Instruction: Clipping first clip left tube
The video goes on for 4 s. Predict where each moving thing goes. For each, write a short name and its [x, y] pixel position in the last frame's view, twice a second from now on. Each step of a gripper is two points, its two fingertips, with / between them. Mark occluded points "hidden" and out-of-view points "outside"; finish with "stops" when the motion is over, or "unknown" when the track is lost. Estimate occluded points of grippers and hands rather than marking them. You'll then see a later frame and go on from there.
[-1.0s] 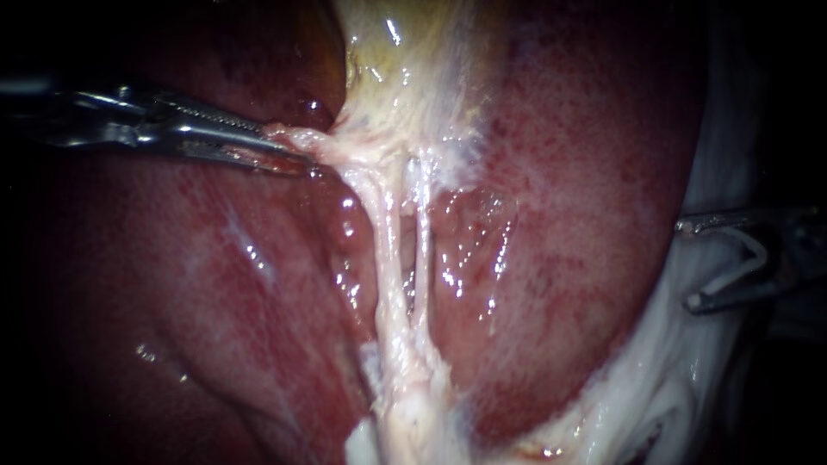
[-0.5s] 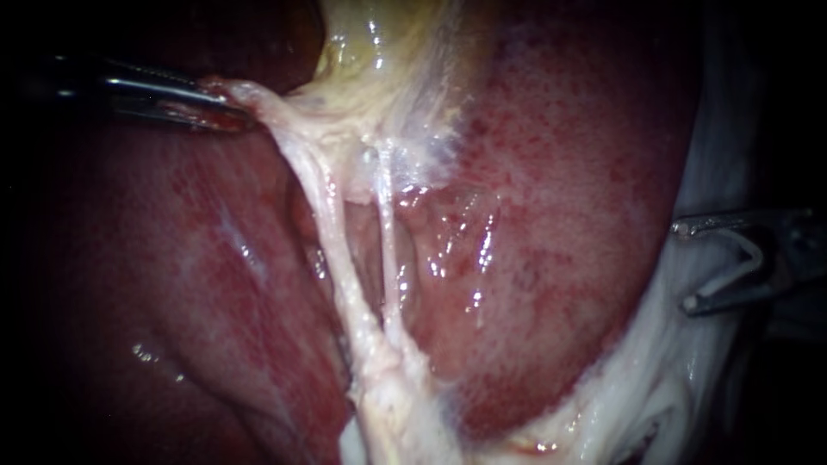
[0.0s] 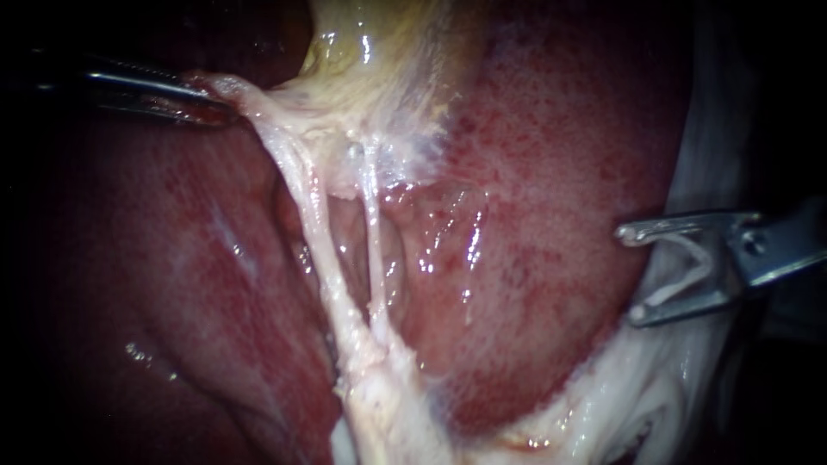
white surgical clip: [672, 271] [530, 291] [423, 318] [408, 318] [380, 335] [351, 353] [339, 363] [330, 371] [326, 376]
left gripper: [234, 101]/[238, 119] [235, 102]/[239, 120] [239, 103]/[244, 121] [242, 106]/[247, 124] [243, 107]/[248, 125] [244, 108]/[249, 126] stops
right gripper: [618, 232]/[632, 319] [476, 254]/[481, 346] [379, 282]/[368, 363] [370, 287]/[358, 358] [337, 306]/[330, 377] [304, 324]/[303, 397] [290, 343]/[291, 398] [281, 361]/[284, 395] [275, 372]/[279, 393]

